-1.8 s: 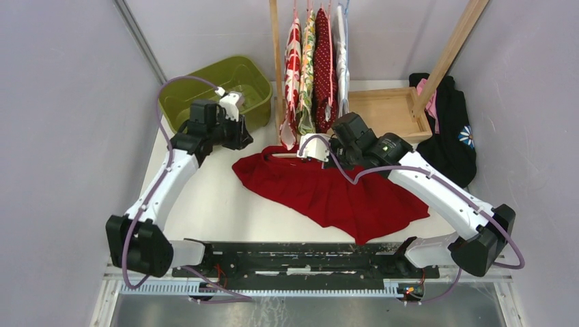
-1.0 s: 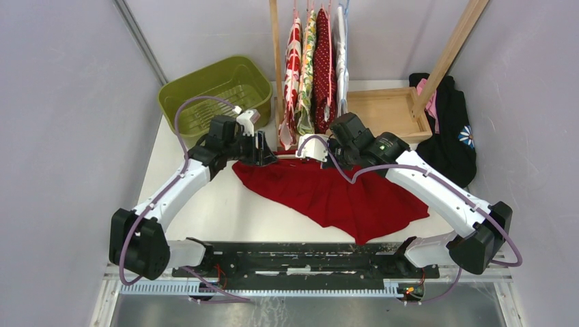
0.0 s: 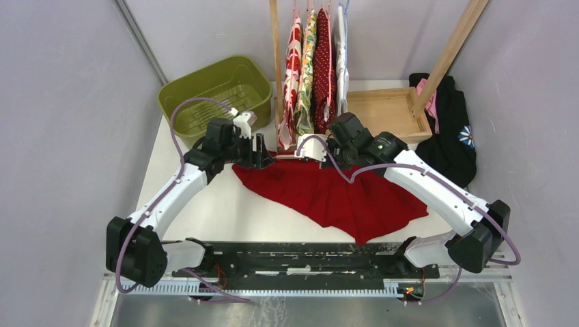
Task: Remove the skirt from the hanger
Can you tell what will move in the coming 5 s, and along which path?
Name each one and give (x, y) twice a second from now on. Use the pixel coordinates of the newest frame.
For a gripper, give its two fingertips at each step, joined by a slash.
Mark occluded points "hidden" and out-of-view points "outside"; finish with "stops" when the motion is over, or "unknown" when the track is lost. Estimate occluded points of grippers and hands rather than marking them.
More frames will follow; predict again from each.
red pleated skirt: (333, 190) (333, 190) (333, 190) (335, 191) (326, 191) (327, 192) (329, 193) (334, 193) (338, 193) (328, 188) (317, 184)
wooden hanger: (312, 156) (312, 156) (312, 156) (313, 156) (306, 157) (308, 160) (311, 161) (319, 153) (320, 153) (309, 155) (294, 151)
robot's left gripper: (257, 158)/(272, 160) (254, 154)/(270, 156) (264, 157)/(271, 158) (270, 156)/(270, 156) (275, 145)/(275, 145) (278, 147)/(278, 147) (276, 149)/(276, 149) (268, 150)/(268, 150) (275, 151)/(275, 151) (272, 140)/(272, 140) (283, 136)/(283, 136)
robot's right gripper: (332, 158)/(332, 158) (332, 157)/(332, 157) (332, 158)/(332, 158) (332, 158)/(332, 158) (321, 157)/(321, 157) (310, 161)/(310, 161) (333, 162)/(333, 162) (341, 157)/(341, 157) (343, 156)/(343, 156) (329, 155)/(329, 155) (301, 156)/(301, 156)

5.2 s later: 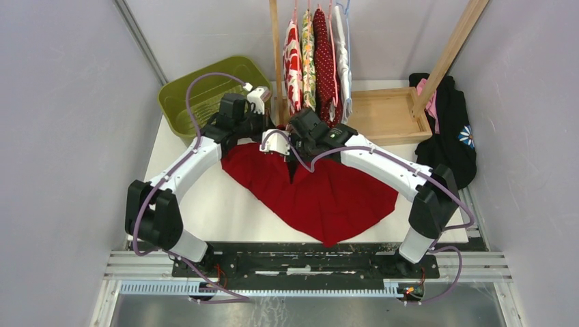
red pleated skirt: (312, 183) (306, 183) (299, 183) (294, 182) (290, 176) (288, 173) (289, 173) (291, 174) (293, 178) (295, 182) (300, 183)
wooden hanger: (289, 149) (285, 144) (281, 140) (278, 135) (277, 131) (277, 129) (278, 130) (280, 134) (285, 141) (290, 148) (291, 143)
robot's left gripper: (282, 135)/(282, 135) (280, 136)/(280, 136) (277, 131)/(277, 131) (264, 120)/(270, 121) (269, 136)/(274, 138) (262, 140)/(268, 142) (265, 145)/(272, 146) (266, 143)/(275, 145) (266, 143)/(266, 143) (227, 120)/(227, 120) (249, 134)/(250, 134)
robot's right gripper: (295, 155)/(295, 155) (284, 149)/(284, 149) (282, 147)/(282, 147) (277, 142)/(277, 142) (275, 134)/(275, 134) (279, 134)/(279, 134) (280, 134)/(280, 134) (280, 134)/(280, 134) (282, 136)/(282, 136) (303, 156)/(303, 156) (314, 155)/(314, 155)

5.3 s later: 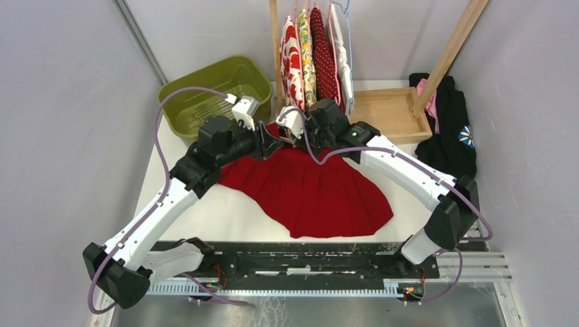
red pleated skirt: (304, 184) (304, 181) (305, 183) (308, 188) (311, 196) (316, 200) (318, 199) (317, 197) (314, 193) stops
wooden hanger: (291, 140) (290, 138) (291, 139) (296, 146) (301, 155) (305, 160) (306, 161) (306, 158) (305, 155) stops
robot's left gripper: (277, 140)/(282, 142) (275, 153)/(288, 160) (257, 127)/(275, 136) (273, 128)/(288, 145) (291, 138)/(300, 159) (293, 147)/(300, 167) (289, 148)/(297, 168) (274, 148)/(284, 165) (279, 161)/(279, 162) (276, 159)/(279, 163) (278, 148)/(288, 166)
robot's right gripper: (300, 145)/(300, 145) (293, 140)/(293, 140) (297, 146)/(297, 146) (303, 155)/(303, 155) (306, 162)/(306, 162) (314, 167)/(314, 167) (317, 167)/(317, 167) (315, 160)/(315, 160) (319, 156)/(319, 156) (316, 153)/(316, 153) (314, 154)/(314, 154)

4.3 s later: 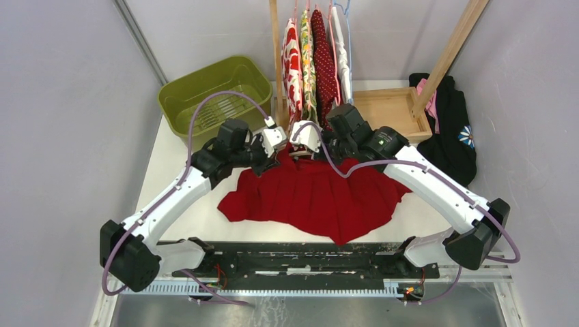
red pleated skirt: (313, 192) (315, 191) (315, 188) (314, 187) (311, 186) (307, 184) (297, 177) (287, 171) (290, 174) (289, 172) (285, 165)
wooden hanger: (305, 154) (305, 152) (306, 151) (306, 150) (306, 148) (305, 144) (304, 130) (301, 119) (302, 125) (303, 123) (302, 119)
yellow-green floral garment: (308, 70) (308, 70) (308, 70) (308, 70) (308, 69) (308, 69) (307, 64) stops
robot's left gripper: (279, 161)/(279, 162) (277, 148)/(286, 166) (279, 150)/(289, 169) (279, 146)/(285, 168) (284, 158)/(287, 175) (287, 166)/(287, 168) (274, 149)/(275, 151) (272, 147)/(273, 149) (268, 147)/(269, 149) (265, 144)/(266, 146) (266, 140)/(267, 142)
robot's right gripper: (318, 155)/(318, 155) (313, 154)/(313, 154) (314, 156)/(314, 156) (313, 156)/(313, 156) (316, 160)/(316, 160) (318, 157)/(318, 157) (309, 141)/(310, 136) (303, 136)/(306, 126) (304, 139)/(304, 139) (305, 135)/(305, 135) (319, 122)/(324, 114)

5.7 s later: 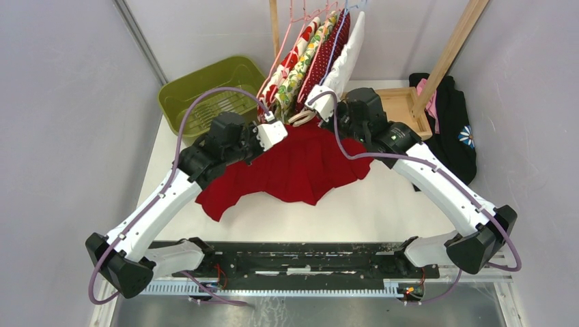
red pleated skirt: (283, 166) (284, 165) (290, 161) (290, 161) (283, 157) (267, 163) (269, 166) (272, 168) (275, 167) (276, 177) (279, 178)
wooden hanger: (302, 118) (301, 119) (307, 117) (308, 122) (297, 113) (285, 116) (291, 123) (298, 130) (304, 131) (307, 137) (310, 139)
red and white floral garment: (286, 66) (287, 66) (287, 66) (286, 67) (281, 69) (274, 71) (280, 71) (287, 70) (292, 66) stops
robot's left gripper: (262, 141)/(264, 143) (265, 138)/(267, 140) (270, 136)/(272, 138) (270, 137)/(271, 139) (261, 135)/(263, 137) (248, 143)/(249, 145) (242, 146)/(244, 149) (254, 146)/(255, 148) (259, 142)/(259, 145) (265, 148)/(265, 150) (267, 147)/(267, 150)
robot's right gripper: (327, 119)/(327, 119) (310, 132)/(310, 132) (289, 145)/(289, 145) (316, 159)/(316, 159) (330, 131)/(330, 131) (328, 110)/(346, 94) (352, 102)/(376, 81) (344, 110)/(365, 88) (341, 125)/(358, 103) (326, 138)/(335, 116) (318, 157)/(322, 136)

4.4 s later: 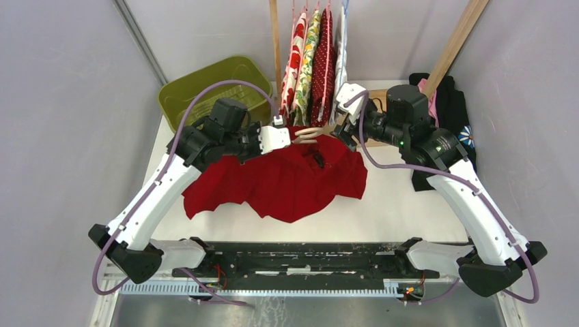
robot's right gripper: (329, 132)/(340, 111) (319, 156)/(323, 135) (316, 159)/(321, 140) (316, 154)/(322, 137) (322, 129)/(331, 113) (320, 139)/(327, 120) (318, 152)/(320, 132) (309, 157)/(310, 138) (306, 151)/(308, 139) (304, 150)/(306, 138) (309, 144)/(313, 132)

